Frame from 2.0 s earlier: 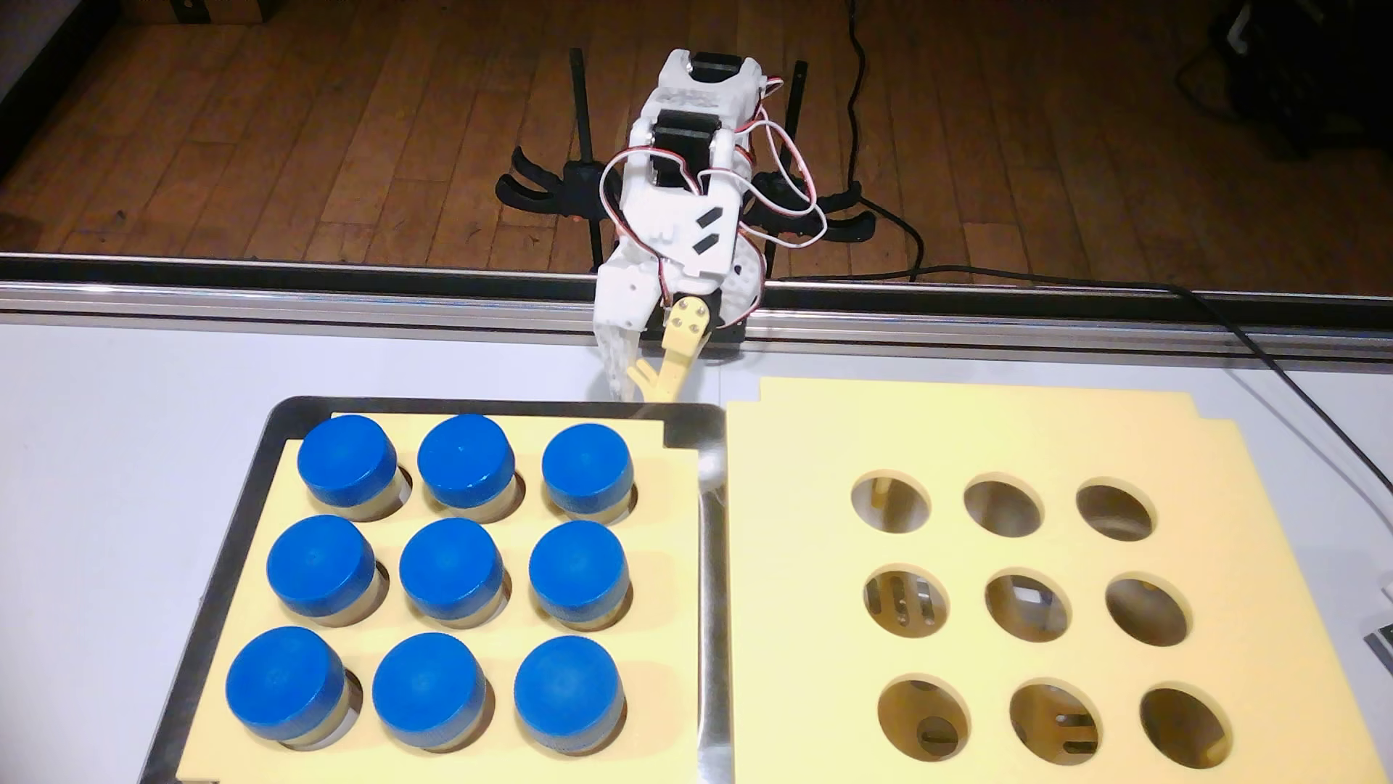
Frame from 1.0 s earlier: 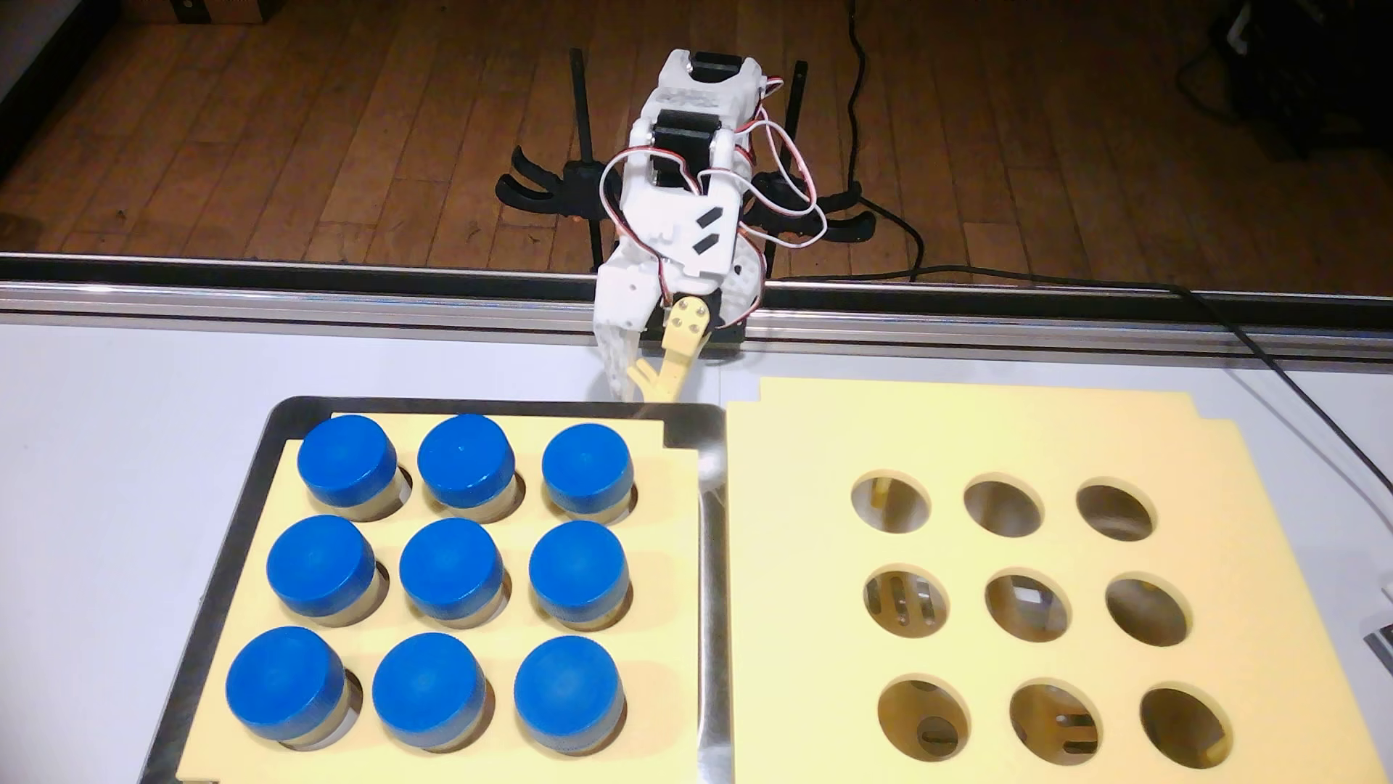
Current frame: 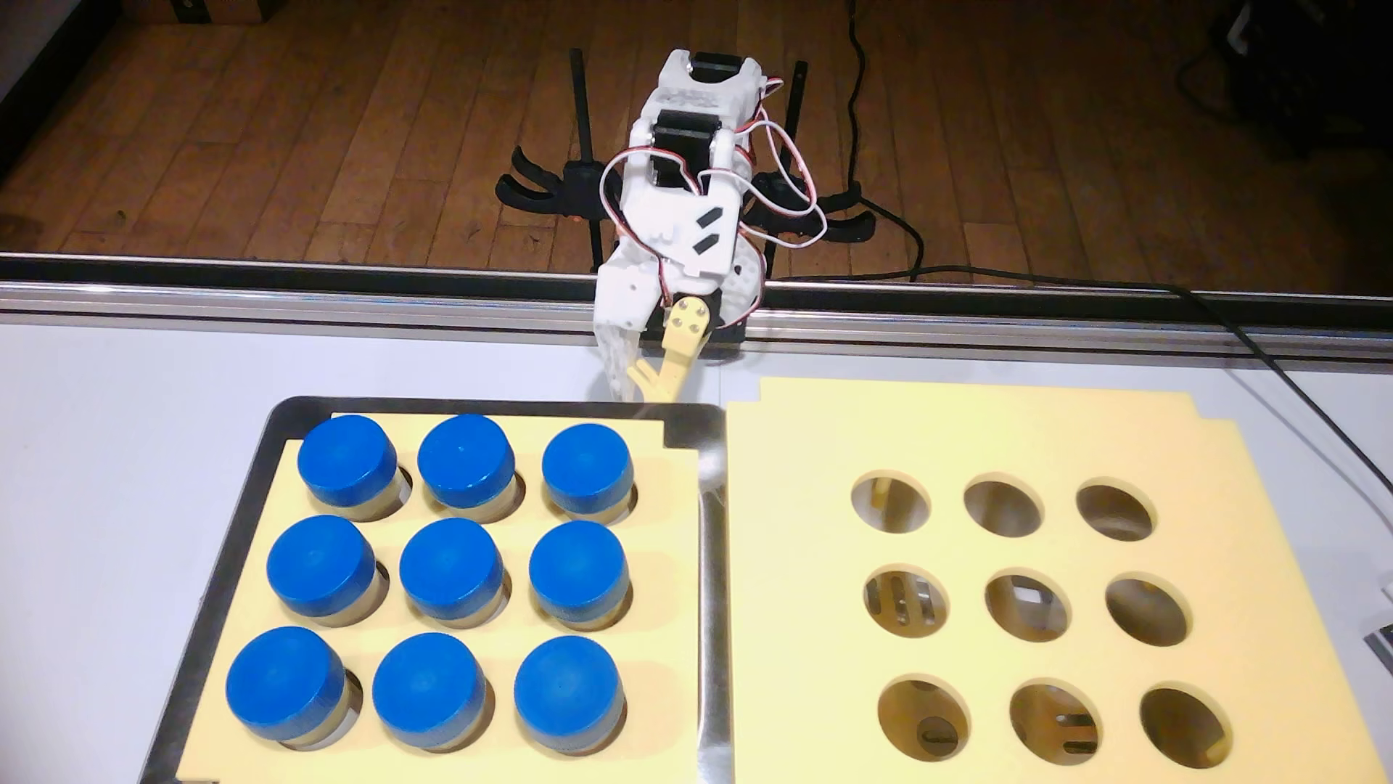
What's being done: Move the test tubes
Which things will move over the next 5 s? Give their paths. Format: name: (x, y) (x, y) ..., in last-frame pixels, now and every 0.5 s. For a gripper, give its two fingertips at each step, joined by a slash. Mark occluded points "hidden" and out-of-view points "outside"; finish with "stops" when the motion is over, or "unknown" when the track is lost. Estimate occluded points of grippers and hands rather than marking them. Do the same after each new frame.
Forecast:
blue-capped test tube: (596, 492) (596, 492) (596, 492) (596, 492) (596, 492) (594, 489) (591, 484) (685, 472) (923, 448) (1160, 425) (1147, 480)
white and yellow gripper: (618, 392)/(646, 409) (556, 378)/(576, 394) (521, 339)/(531, 354) (575, 390)/(604, 407) (569, 396)/(713, 424) (549, 420)/(690, 449) (529, 453)/(633, 479) (629, 459)/(710, 475) (905, 426)/(988, 420) (1181, 392)/(1266, 366) (1165, 497)/(1250, 461)

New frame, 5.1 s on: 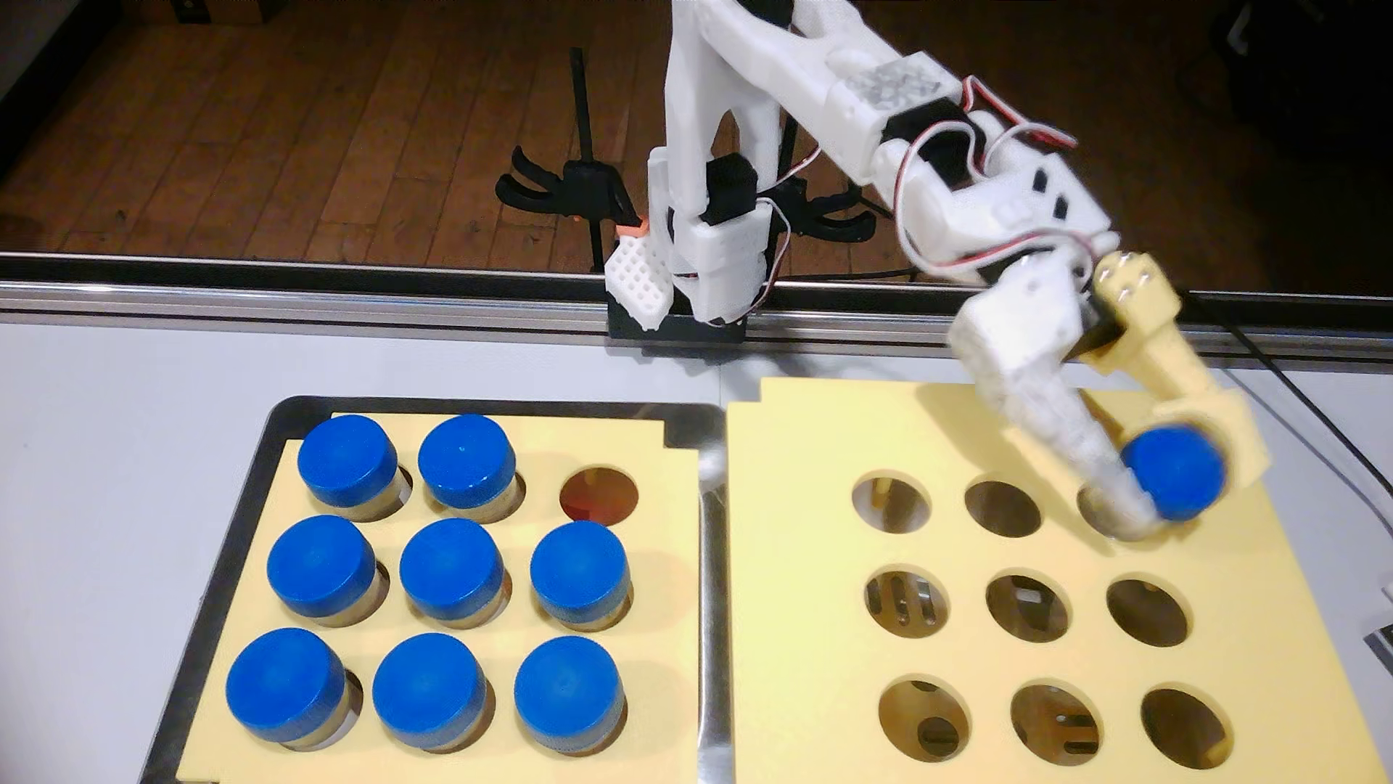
blue-capped test tube: (483, 488) (483, 488) (483, 488) (483, 488) (482, 488) (451, 425) (610, 256) (844, 247) (1025, 351) (1016, 479) (1010, 501)
white and yellow gripper: (1147, 525)/(1232, 488) (1130, 488)/(1282, 407) (701, 366)/(865, 367) (422, 395)/(555, 439) (407, 459)/(518, 498) (368, 388)/(446, 421) outside outside (999, 333)/(1095, 329) (999, 481)/(1095, 460) (995, 492)/(1132, 446)

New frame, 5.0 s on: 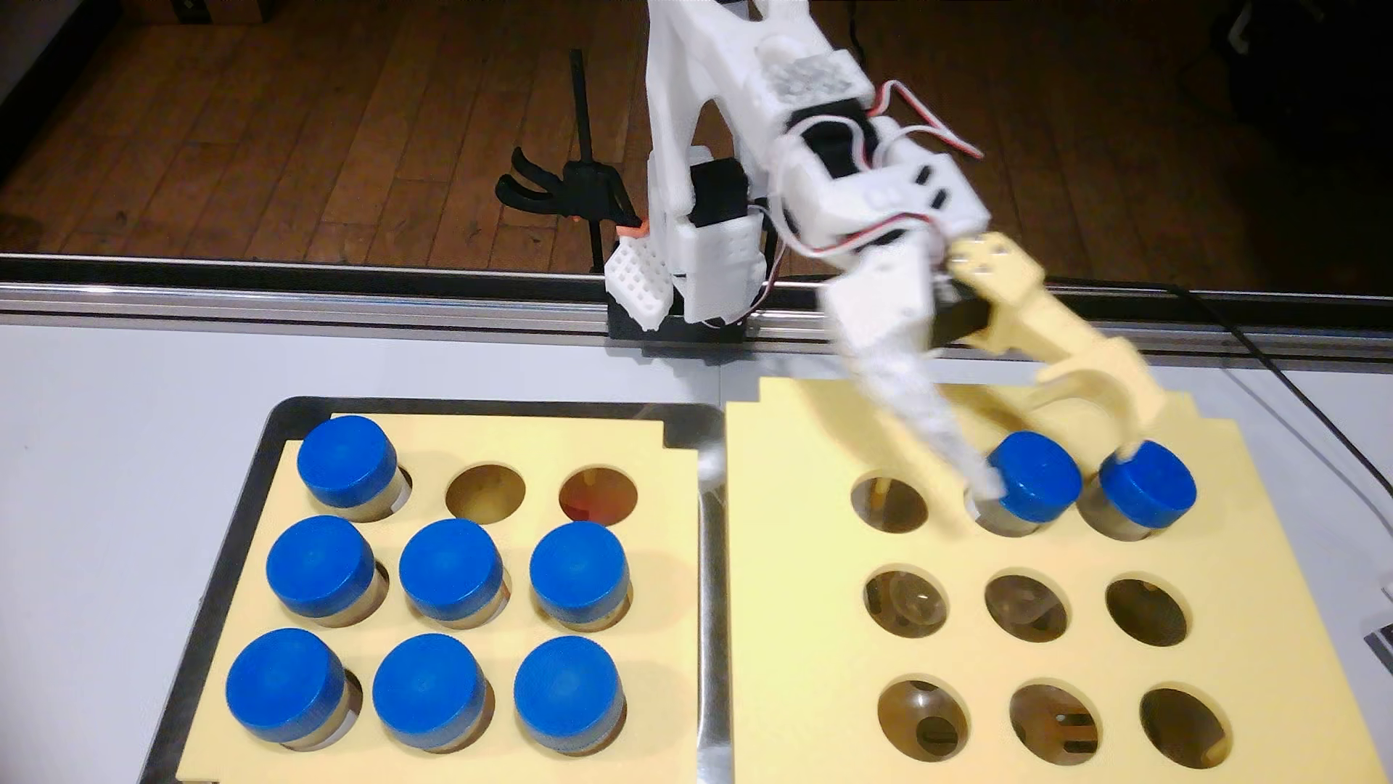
blue-capped test tube: (368, 488) (368, 488) (368, 488) (368, 488) (355, 370) (333, 174) (666, 188) (861, 313) (882, 416) (892, 489) (895, 501)
white and yellow gripper: (995, 492)/(1132, 446) (531, 368)/(658, 392) (319, 353)/(431, 418) (292, 413)/(389, 482) (268, 295)/(355, 353) (237, 60)/(318, 106) outside (803, 270)/(909, 268) (832, 396)/(931, 390) (843, 461)/(961, 438) (782, 434)/(946, 397)

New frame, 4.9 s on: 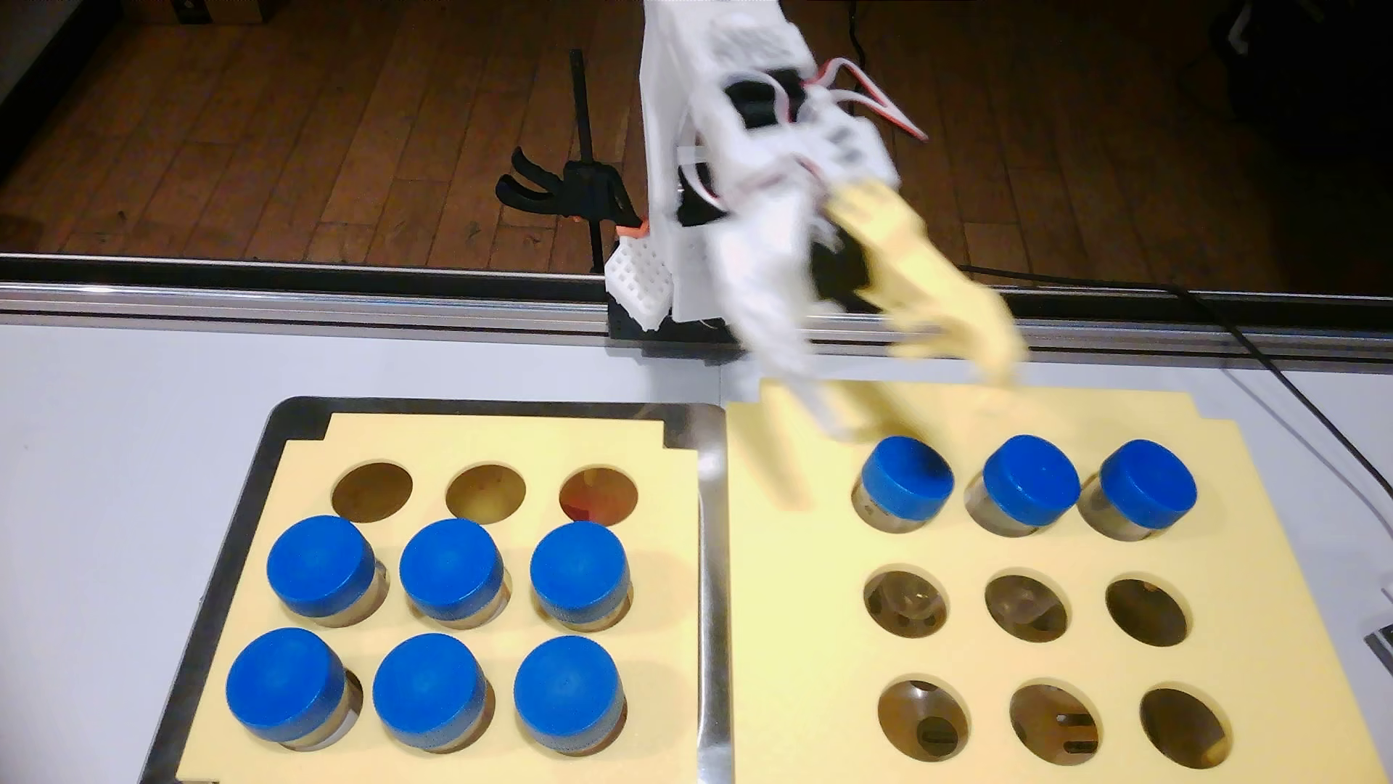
blue-capped test tube: (588, 592) (588, 592) (589, 592) (582, 569) (702, 510) (1030, 450) (1204, 473) (1164, 574) (1151, 603) stops
white and yellow gripper: (836, 429)/(1003, 379) (569, 453)/(719, 471) (529, 526)/(658, 568) (512, 534)/(617, 560) (634, 457)/(728, 470) (994, 403)/(1089, 398) (1194, 443)/(1290, 420) (1119, 569)/(1238, 532) (995, 608)/(1164, 566) (479, 372)/(612, 416) (424, 516)/(557, 568)

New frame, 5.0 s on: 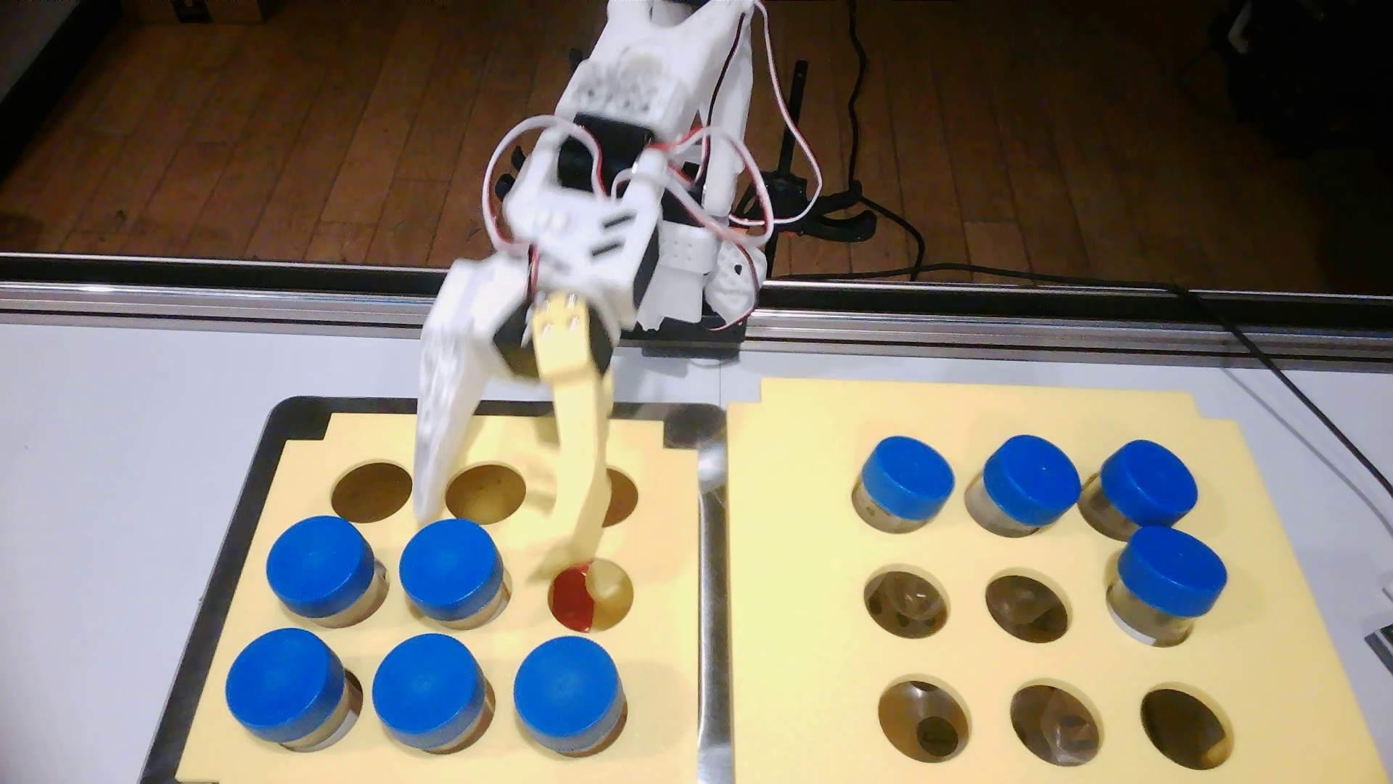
blue-capped test tube: (466, 590) (468, 586) (444, 507) (705, 281) (1021, 475) (1036, 577) (1034, 603) stops
white and yellow gripper: (424, 516)/(557, 568) (403, 575)/(481, 608) (363, 442)/(438, 473) (610, 179)/(733, 191) (977, 455)/(1080, 440) (1012, 586)/(1112, 566) (1058, 601)/(1239, 529) (532, 421)/(693, 442) (296, 446)/(439, 515) (257, 538)/(381, 610) (257, 563)/(332, 612)

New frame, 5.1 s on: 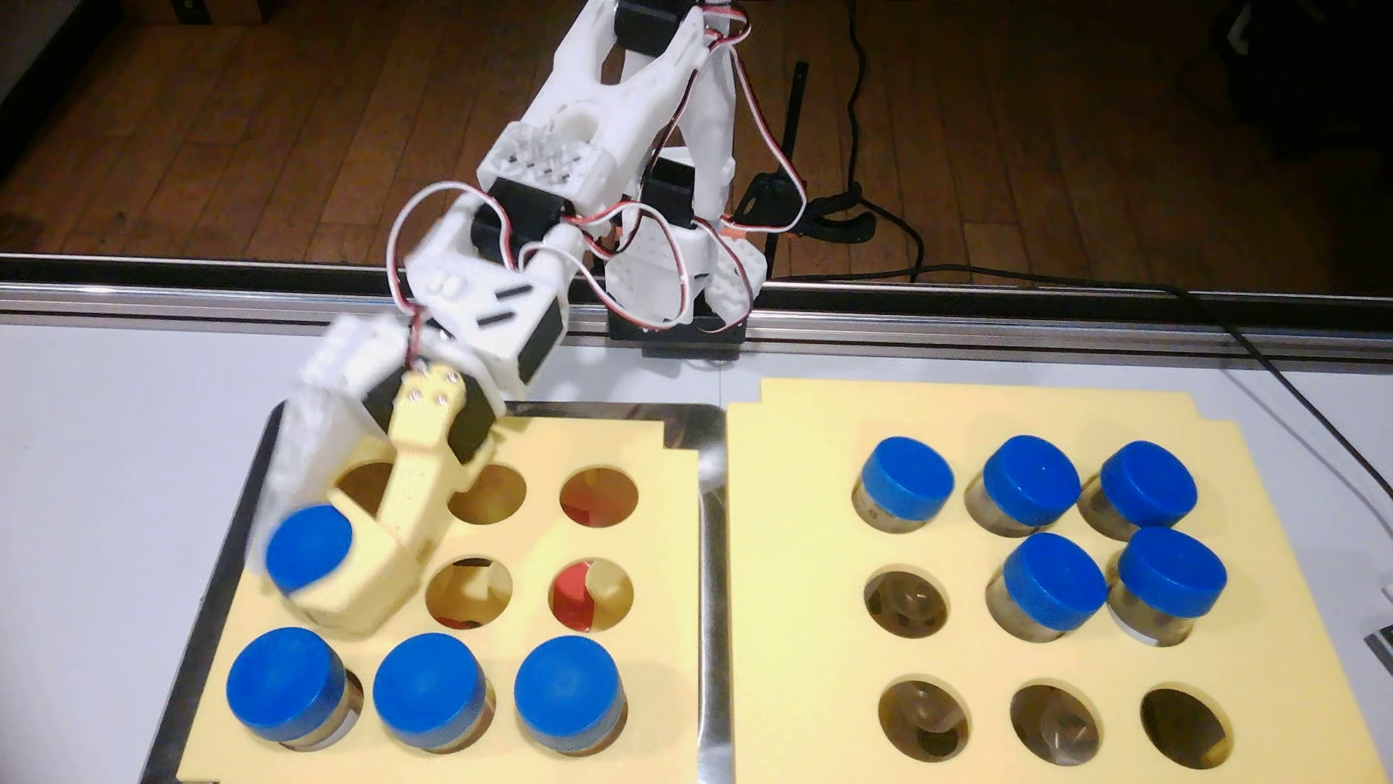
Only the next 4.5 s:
blue-capped test tube: (339, 581) (281, 172) (781, 359) (895, 440) (916, 547) (912, 599) stops
white and yellow gripper: (257, 568)/(322, 612) (196, 22)/(283, 70) (707, 283)/(816, 301) (838, 407)/(945, 392) (881, 538)/(982, 534) (895, 608)/(1073, 566) (525, 475)/(729, 479) (518, 615)/(685, 640) (508, 686)/(656, 712) (502, 703)/(603, 730)

